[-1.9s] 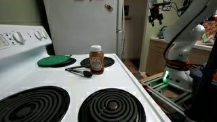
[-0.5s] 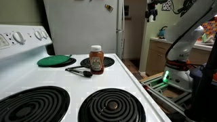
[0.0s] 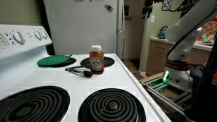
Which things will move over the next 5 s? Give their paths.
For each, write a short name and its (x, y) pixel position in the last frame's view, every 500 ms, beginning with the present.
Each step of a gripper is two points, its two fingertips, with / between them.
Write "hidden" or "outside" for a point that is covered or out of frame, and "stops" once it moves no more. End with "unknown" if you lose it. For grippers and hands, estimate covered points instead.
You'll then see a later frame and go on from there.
gripper: (148, 18)/(144, 19) (148, 18)/(144, 19) (148, 18)/(144, 19) (140, 15)/(137, 16) (133, 14)/(131, 14) (130, 13)/(127, 13) (128, 13)/(125, 13) (127, 14)/(123, 13) (128, 15)/(123, 14) (128, 15)/(123, 14) (130, 15)/(125, 15)

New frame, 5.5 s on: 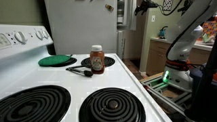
gripper: (141, 15)/(136, 15) (149, 15)/(143, 16) (151, 14)/(145, 15) (157, 12)/(152, 14) (155, 7)/(152, 8) (147, 6)/(146, 7) (146, 6)/(146, 6) outside outside (119, 2)/outside (106, 16)/(115, 10)

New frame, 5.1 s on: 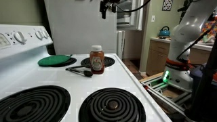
gripper: (104, 19)/(113, 13) (101, 20)/(110, 14) (92, 23)/(100, 19) (91, 34)/(98, 30) (94, 41)/(99, 37) (94, 42)/(99, 38) (94, 44)/(99, 41) (94, 47)/(99, 45) (92, 50)/(95, 49) (93, 53)/(96, 53) (94, 56)/(97, 56)

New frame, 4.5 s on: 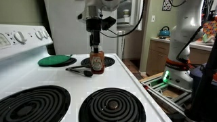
ketchup bottle: (97, 61) (100, 60) (104, 60) (106, 59) stops
gripper: (93, 53)/(96, 53) (94, 56)/(97, 56) (94, 57)/(96, 58) (95, 58)/(96, 58) (94, 50)/(98, 51) (94, 49)/(98, 50) (92, 44)/(98, 45) (94, 39)/(102, 40) (101, 41)/(110, 41) (106, 48)/(117, 49) (105, 52)/(116, 52)

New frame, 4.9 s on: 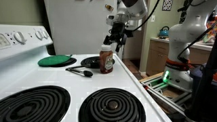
ketchup bottle: (106, 60) (106, 60) (105, 60) (102, 60) (97, 60) (96, 58) (98, 51) (98, 51) (99, 44) (102, 36) (103, 34)
gripper: (106, 51)/(117, 52) (104, 56)/(114, 56) (102, 60)/(112, 60) (98, 60)/(108, 61) (96, 62)/(101, 63) (95, 61)/(100, 62) (97, 53)/(102, 55) (97, 55)/(102, 56) (98, 48)/(101, 49) (103, 39)/(103, 38) (103, 39)/(103, 39)

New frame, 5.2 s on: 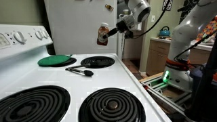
ketchup bottle: (103, 34) (108, 30) (117, 27) (119, 27) (122, 26) (126, 22) (129, 16) (129, 18) (130, 17) (131, 17) (131, 17)
gripper: (103, 39)/(103, 39) (108, 34)/(108, 33) (117, 30)/(116, 30) (119, 30)/(117, 30) (123, 29)/(121, 29) (126, 25)/(124, 24) (129, 19)/(127, 18) (129, 21)/(127, 20) (130, 20)/(127, 19) (130, 20)/(128, 19) (132, 20)/(130, 19)

